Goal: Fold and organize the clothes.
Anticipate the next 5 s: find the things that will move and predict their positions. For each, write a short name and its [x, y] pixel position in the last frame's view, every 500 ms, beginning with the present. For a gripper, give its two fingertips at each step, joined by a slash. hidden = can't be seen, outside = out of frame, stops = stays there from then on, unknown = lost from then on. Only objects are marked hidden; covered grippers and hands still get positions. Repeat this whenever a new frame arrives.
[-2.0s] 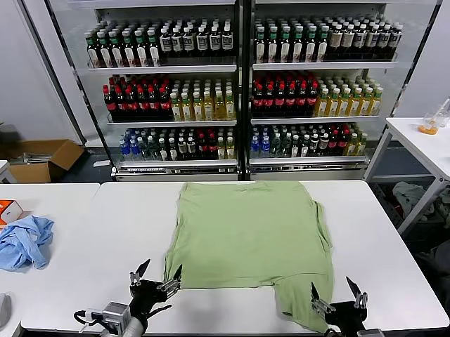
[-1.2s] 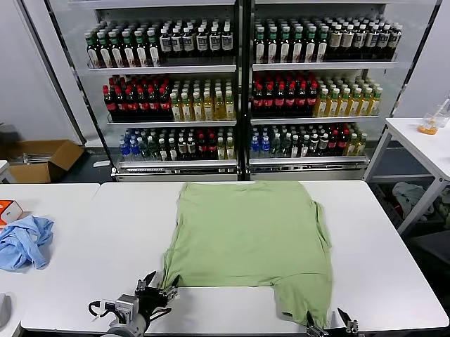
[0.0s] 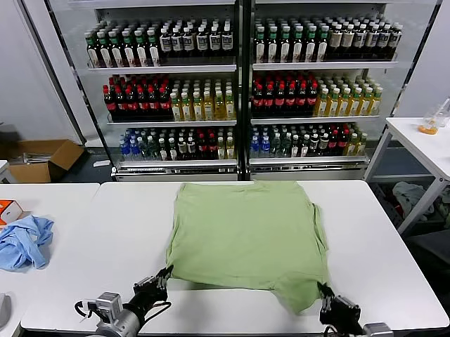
green shirt: [250, 238] [250, 226] [250, 220] [249, 217] [248, 217] [248, 217] [248, 217] [249, 220] [249, 229] [249, 248] [247, 259]
robot's left gripper: [171, 262]/[173, 262] [173, 243]/[174, 244] [178, 225]/[179, 226] [183, 222]/[185, 222] [175, 217]/[186, 217] [168, 225]/[192, 226] [172, 232]/[184, 233] [178, 238]/[180, 238] [174, 249]/[175, 249] [174, 274]/[175, 275] [163, 284]/[166, 285]
robot's right gripper: [323, 269]/[321, 269] [330, 235]/[327, 235] [324, 213]/[322, 213] [313, 203]/[311, 204] [321, 214]/[305, 218] [328, 234]/[303, 240] [321, 245]/[305, 248] [316, 252]/[313, 252] [316, 267]/[313, 268] [318, 291]/[315, 292] [321, 286]/[311, 292]

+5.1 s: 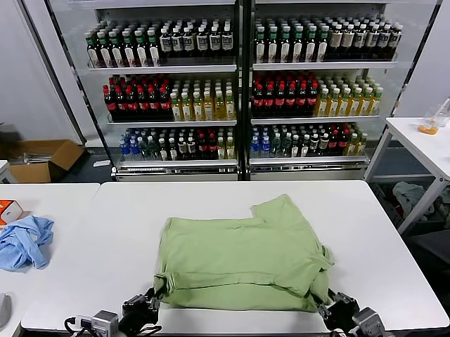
green shirt: [246, 261] [246, 261] [246, 261] [246, 261] [246, 261] [246, 261] [246, 261] [247, 260] [248, 262] [247, 268] [246, 275]
robot's left gripper: [160, 283]/[165, 284] [134, 253]/[157, 255] [145, 228]/[170, 228] [154, 221]/[177, 221] [160, 221]/[179, 221] [171, 224]/[176, 224] [173, 219]/[175, 219] [170, 216]/[171, 216] [166, 225]/[168, 225] [167, 247]/[169, 247] [162, 254]/[170, 255]
robot's right gripper: [322, 278]/[308, 287] [331, 233]/[303, 243] [318, 206]/[293, 211] [305, 198]/[282, 203] [290, 206]/[273, 209] [280, 211]/[276, 212] [280, 206]/[279, 206] [292, 198]/[290, 198] [301, 214]/[299, 215] [306, 244]/[304, 245] [309, 256]/[297, 260]

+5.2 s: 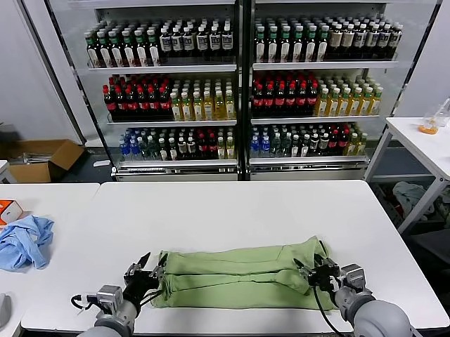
green shirt: [246, 277] [246, 277] [246, 277] [247, 277] [239, 276] [184, 271] [194, 269] [203, 269] [207, 271] [212, 273] [212, 273]
robot's left gripper: [152, 252]/[167, 253] [144, 262]/[174, 262] [154, 270]/[179, 269] [168, 274]/[176, 273] [161, 270]/[163, 270] [108, 253]/[110, 253] [124, 228]/[126, 227] [186, 230]/[187, 230] [225, 249]/[230, 248] [217, 252]/[232, 246] [169, 258]/[191, 251]
robot's right gripper: [311, 255]/[292, 261] [315, 254]/[288, 263] [316, 252]/[289, 261] [317, 250]/[290, 259] [318, 247]/[291, 256] [318, 244]/[291, 253] stops

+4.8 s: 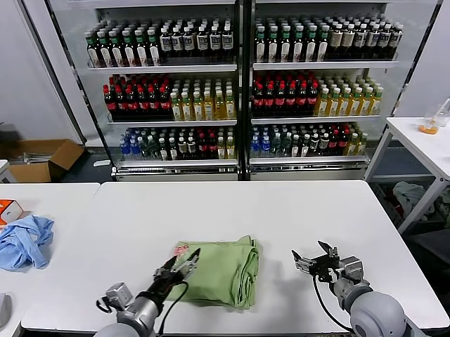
green shirt: [212, 273] [212, 273] [214, 273] [216, 272] [184, 263] [132, 249] [124, 247] [151, 251] [174, 253] [177, 254] [180, 256]
robot's left gripper: [181, 254]/[202, 247] [168, 262]/[190, 255] [178, 263]/[193, 259] [187, 258]/[189, 257] [170, 249]/[171, 248] [82, 217]/[83, 216] [126, 227]/[128, 227] [181, 238]/[183, 239] [210, 239]/[220, 241] [198, 236]/[222, 236] [140, 237]/[166, 232]
robot's right gripper: [318, 244]/[292, 252] [320, 243]/[294, 252] [321, 244]/[295, 252] [322, 243]/[296, 251] [321, 240]/[295, 247] [317, 238]/[291, 246] [319, 240]/[293, 248] [321, 240]/[295, 247] [319, 237]/[293, 244] [304, 235]/[278, 242] [253, 240]/[228, 245]

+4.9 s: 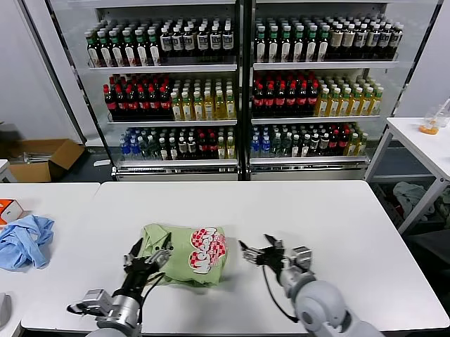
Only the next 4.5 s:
green shirt: [180, 256] [179, 256] [179, 257] [194, 253] [228, 240] [249, 234] stops
robot's left gripper: [148, 236]/[174, 231] [126, 241]/[153, 234] [123, 244]/[150, 237] [123, 246]/[149, 238] [126, 245]/[153, 238] [130, 244]/[157, 237] [132, 241]/[159, 236] [137, 239]/[166, 236] [134, 238]/[165, 237] [132, 238]/[163, 237]
robot's right gripper: [264, 238]/[239, 243] [225, 246]/[202, 250] [216, 252]/[207, 253] [228, 246]/[226, 247] [265, 229]/[263, 230] [289, 216]/[281, 219] [324, 219]/[298, 225] [343, 235]/[313, 239] [349, 235]/[317, 237] [347, 233]/[316, 235]

